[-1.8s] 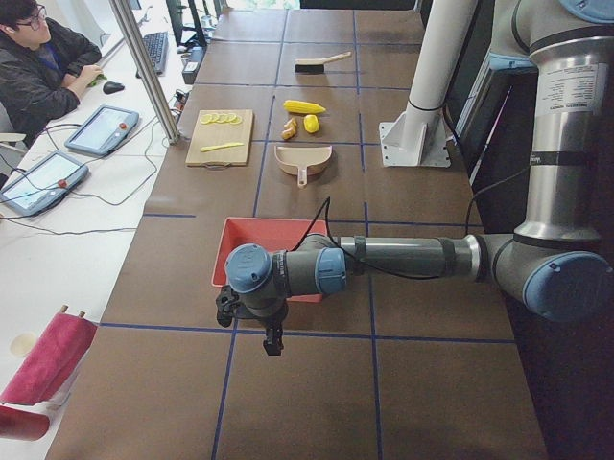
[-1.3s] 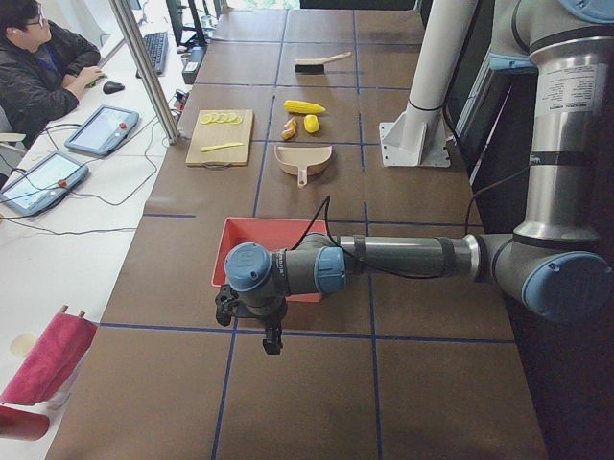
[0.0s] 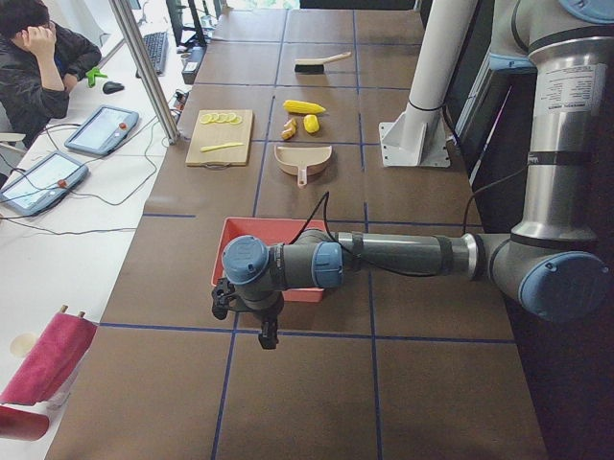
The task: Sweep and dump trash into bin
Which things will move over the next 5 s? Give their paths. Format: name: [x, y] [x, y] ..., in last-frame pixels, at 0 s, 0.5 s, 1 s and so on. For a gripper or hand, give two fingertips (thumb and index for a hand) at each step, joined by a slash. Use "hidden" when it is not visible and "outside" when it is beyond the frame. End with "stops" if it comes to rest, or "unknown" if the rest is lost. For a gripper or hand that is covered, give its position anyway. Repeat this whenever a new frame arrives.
wooden hand brush with black bristles: [319, 64] [319, 64] [319, 64] [319, 64] [319, 64] [319, 63] [318, 62] [316, 58] [314, 55] stops
hand on the left: [29, 31]/[40, 27] [25, 34]/[35, 30] [22, 35]/[31, 31] [20, 35]/[28, 29] [18, 35]/[25, 26] [16, 34]/[24, 24] [15, 34]/[22, 23] [16, 34]/[23, 22] [16, 34]/[22, 22] [12, 34]/[18, 22] [7, 34]/[13, 22]
robot's left gripper: [275, 341]/[278, 306] [275, 339]/[278, 304] [274, 338]/[278, 303] [274, 337]/[278, 302] [273, 336]/[277, 301] [271, 333]/[276, 298] [269, 330]/[274, 296] [257, 305]/[268, 273] [261, 229]/[281, 207] [267, 181]/[291, 168] [288, 162]/[313, 154]
robot's right gripper: [304, 5]/outside [306, 18]/[307, 13] [318, 40]/[320, 33] [329, 59]/[331, 51] [336, 69]/[337, 59] [337, 70]/[337, 61] [337, 67]/[337, 65] [335, 63]/[335, 61] [332, 60]/[333, 58] stops

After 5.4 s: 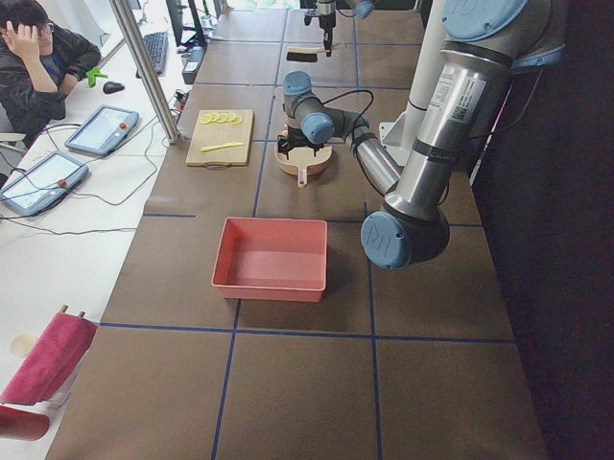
wooden hand brush with black bristles: [311, 54] [311, 54] [311, 55] [311, 56] [312, 57] [312, 62] [312, 71] [313, 75] [315, 78] [315, 87] [314, 98]
robot's left gripper: [289, 158]/[314, 155] [286, 164]/[309, 164] [286, 172]/[308, 172] [293, 178]/[315, 176] [298, 181]/[312, 180] [299, 181]/[307, 181] stops
robot's right gripper: [330, 59]/[331, 56] [331, 60]/[331, 57] [330, 60]/[331, 58] [330, 60]/[331, 58] [331, 61]/[332, 59] [331, 67]/[331, 64] [332, 75]/[332, 71] [335, 80]/[335, 76] [336, 82]/[336, 77] [336, 89]/[336, 85] [336, 98]/[336, 93]

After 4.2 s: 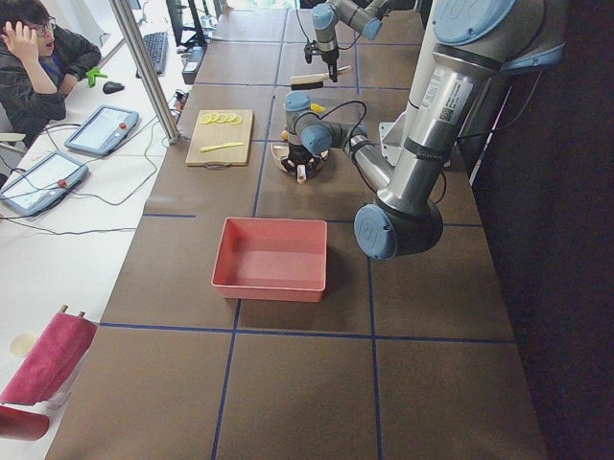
wooden hand brush with black bristles: [316, 80] [315, 91] [313, 102] [312, 112] [312, 119] [311, 126] [309, 131] [308, 133] [305, 134] [302, 130] [299, 125]
yellow corn cob: [304, 107] [303, 110] [303, 113] [302, 119] [300, 128] [299, 137] [301, 144] [302, 148] [302, 149] hidden hidden
tan ginger root: [289, 128] [289, 129] [289, 130] [287, 133] [285, 138] [282, 144] [283, 148] [283, 150] [284, 150] [286, 149] [288, 147]
robot's right gripper: [337, 83]/[337, 79] [335, 93]/[335, 88] [334, 102]/[334, 98] [335, 115]/[335, 110] [334, 125]/[334, 120] [332, 132]/[332, 127] [333, 135]/[332, 131] [333, 140]/[333, 136] [331, 140]/[331, 136] [326, 136]/[326, 132] [323, 131]/[323, 127]

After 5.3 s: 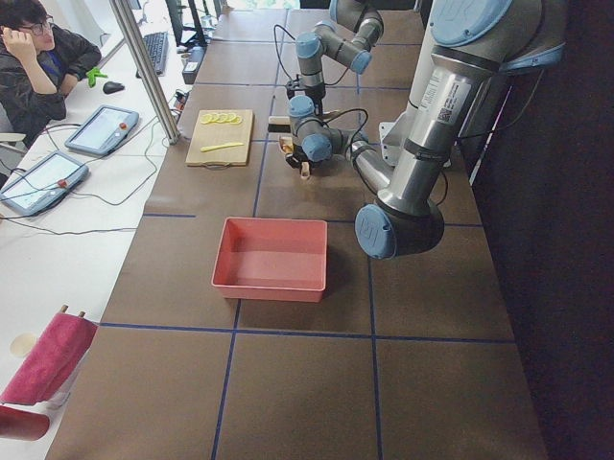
wooden hand brush with black bristles: [297, 122] [299, 98] [300, 74] [301, 50] [301, 40] [306, 42] [311, 45] stops
beige dustpan: [306, 152] [302, 145] [299, 137] [295, 129] [284, 125] [274, 146] [266, 174] [271, 207] [266, 233] [256, 257] [250, 273]
yellow corn cob: hidden hidden hidden [303, 109] [292, 107] [283, 125] [277, 149] [285, 182] [278, 210] [265, 236] [258, 255]
tan ginger root: [290, 146] [285, 140] [280, 134] [276, 129] [264, 128] [254, 149] [247, 176] [253, 212] [248, 236] [240, 256] [239, 269]
small yellow toy vegetable: hidden hidden hidden [311, 119] [301, 120] [278, 139] [256, 164] [261, 198] hidden hidden hidden
hand on the left: [3, 39]/[7, 29] [4, 39]/[7, 29] [5, 39]/[8, 30] [6, 39]/[9, 31] [14, 47]/[21, 40] [14, 48]/[21, 42] [12, 49]/[19, 42] [12, 50]/[18, 43] [14, 50]/[20, 43] [17, 49]/[23, 42] [19, 49]/[25, 42]
robot's left gripper: [303, 173]/[311, 172] [307, 169]/[315, 169] [307, 166]/[315, 165] [295, 156]/[303, 155] [285, 157]/[294, 155] [274, 176]/[284, 174] [273, 210]/[284, 208] [281, 249]/[292, 247] [276, 290]/[288, 287] [267, 309]/[279, 307] [259, 308]/[272, 308]
robot's right gripper: [322, 126]/[322, 123] [317, 101]/[318, 97] [318, 67]/[319, 64] [324, 56]/[324, 52] [323, 44]/[323, 40] [325, 43]/[325, 40] [331, 51]/[331, 48] stops

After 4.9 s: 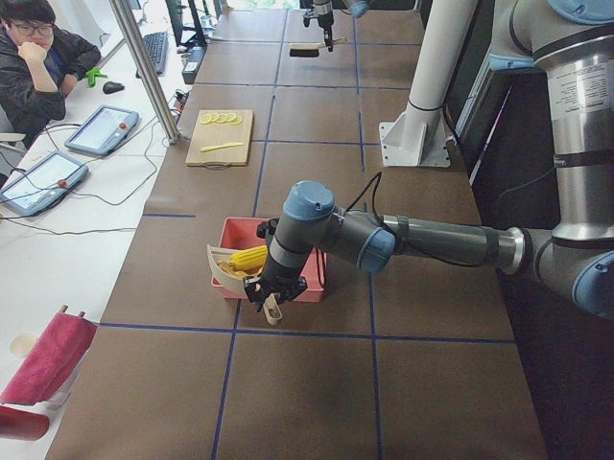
wooden hand brush with black bristles: [313, 48] [316, 51] [318, 54] [321, 57] [321, 58] [321, 58] stops
beige dustpan: [249, 274] [251, 270] [252, 265] [253, 262] [249, 263] [247, 263] [246, 260] [245, 258] [253, 230] [263, 193] [274, 164]
yellow corn cob: [256, 256] [262, 251] [268, 246] [273, 243] stops
tan ginger root: [234, 270] [254, 266] [275, 263] [290, 260] [287, 261] [302, 252] stops
small yellow toy vegetable: hidden hidden hidden hidden [259, 255] [256, 253] [254, 262] [252, 272] stops
hand on the left: [19, 49]/[25, 42] [20, 50]/[26, 43] [21, 50]/[26, 43] [21, 51]/[27, 43] [21, 51]/[27, 43] [21, 51]/[27, 43] [12, 44]/[17, 36] [3, 38]/[7, 29] [13, 36]/[17, 28] [28, 36]/[32, 28] [40, 37]/[44, 29]
hand on the right: [69, 79]/[63, 91] [69, 79]/[63, 91] [69, 79]/[63, 91] [69, 79]/[63, 91] [69, 79]/[63, 91] [69, 79]/[63, 91] [64, 84]/[60, 97] [59, 91]/[57, 102] [60, 89]/[59, 101] [62, 86]/[63, 97] [64, 83]/[66, 95]
robot's left gripper: [260, 309]/[272, 309] [262, 298]/[276, 298] [264, 290]/[278, 291] [263, 287]/[276, 288] [258, 288]/[272, 291] [255, 287]/[269, 290] [254, 287]/[268, 289] [253, 284]/[267, 287] [263, 261]/[277, 264] [280, 228]/[293, 229] [282, 187]/[294, 187]
robot's right gripper: [333, 54]/[333, 51] [333, 55]/[334, 52] [336, 58]/[337, 55] [340, 60]/[340, 58] [341, 62]/[341, 59] [342, 62]/[342, 59] [341, 63]/[341, 55] [340, 62]/[340, 52] [332, 52]/[333, 43] [324, 39]/[326, 32] [317, 29]/[321, 22]

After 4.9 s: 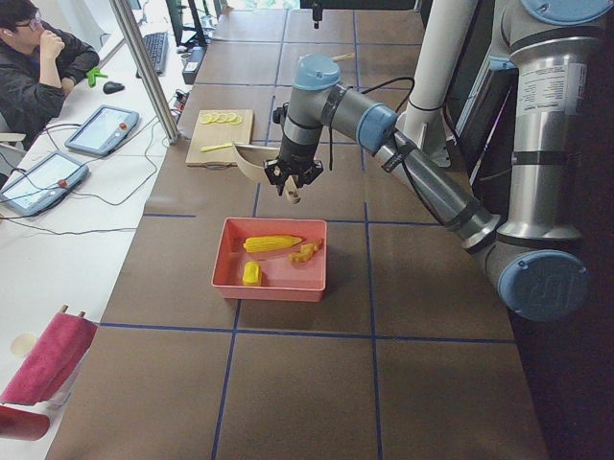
beige dustpan: [272, 166] [283, 160] [294, 154] [303, 151] [304, 156] stops
robot's left gripper: [280, 196]/[292, 196] [290, 170]/[301, 170] [296, 170]/[305, 170] [294, 172]/[303, 172] [299, 175]/[307, 175] [301, 176]/[309, 176] [293, 173]/[310, 173] [283, 166]/[307, 167] [274, 168]/[299, 164] [247, 200]/[269, 188] [240, 247]/[256, 225]
robot's right gripper: [319, 31]/[322, 24] [315, 22]/[317, 15] [315, 19]/[316, 11] stops

